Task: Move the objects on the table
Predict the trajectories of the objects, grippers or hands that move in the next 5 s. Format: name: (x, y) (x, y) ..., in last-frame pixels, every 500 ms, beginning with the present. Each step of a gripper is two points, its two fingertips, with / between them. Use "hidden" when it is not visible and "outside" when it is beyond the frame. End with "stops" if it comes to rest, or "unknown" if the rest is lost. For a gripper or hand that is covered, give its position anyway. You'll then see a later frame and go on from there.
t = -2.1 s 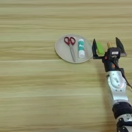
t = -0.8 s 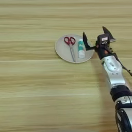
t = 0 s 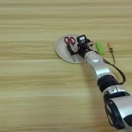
round beige plate: (74, 49) (74, 49) (73, 49) (75, 52) (76, 54) (77, 61) (78, 76) (81, 91) (86, 104) stops
red-handled scissors: (71, 47) (71, 47) (69, 48) (70, 50) (71, 52) (73, 59) (74, 74) (77, 89) (82, 100) stops
teal and white glue stick: (81, 48) (81, 48) (81, 48) (81, 49) (81, 51) (82, 56) (84, 66) (87, 78) (90, 89) stops
black two-finger gripper: (67, 44)/(85, 38) (61, 46)/(78, 38) (61, 54)/(74, 42) (64, 59)/(74, 45) (66, 63)/(74, 47) (69, 74)/(74, 55) (75, 93)/(74, 70) (80, 109)/(76, 83) (85, 121)/(79, 93) (80, 70)/(81, 49) (86, 29)/(95, 22)

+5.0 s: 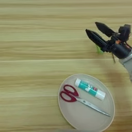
black two-finger gripper: (86, 29)/(95, 22) (90, 31)/(106, 27) (96, 36)/(113, 34) (99, 41)/(116, 40) (102, 43)/(119, 42) (105, 44)/(122, 44) (106, 47)/(123, 46) (106, 49)/(122, 48) (107, 49)/(120, 48) (109, 49)/(117, 48) (111, 49)/(114, 49)

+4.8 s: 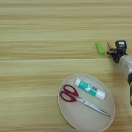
yellow-handled screwdriver: (113, 52) (114, 51) (107, 39) (100, 40) (94, 50) (89, 60) (86, 66) (87, 68) stops
black two-finger gripper: (111, 49)/(114, 49) (111, 49)/(114, 48) (104, 37)/(106, 36) (97, 38)/(99, 37) (90, 49)/(92, 47) (84, 60)/(85, 57) (81, 66)/(83, 62) (81, 69)/(83, 63) (80, 63)/(85, 53) (81, 55)/(90, 45) (85, 51)/(98, 42)

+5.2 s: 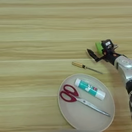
green rectangular block: (100, 48) (100, 48) (100, 48) (101, 48) (100, 39) (97, 32) (97, 40) (97, 59) (101, 61) (102, 65) (101, 65)
black two-finger gripper: (87, 49)/(102, 41) (91, 51)/(105, 46) (94, 50)/(105, 47) (98, 49)/(105, 48) (98, 41)/(104, 40) (94, 35)/(101, 32) (95, 44)/(100, 39) (97, 63)/(100, 57) (100, 65)/(104, 60) (100, 68)/(105, 63) (100, 64)/(106, 57)

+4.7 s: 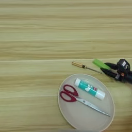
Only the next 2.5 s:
black two-finger gripper: (100, 68)/(104, 63) (100, 61)/(107, 54) (99, 66)/(106, 53) (99, 70)/(105, 52) (98, 94)/(99, 70) (88, 106)/(89, 81)

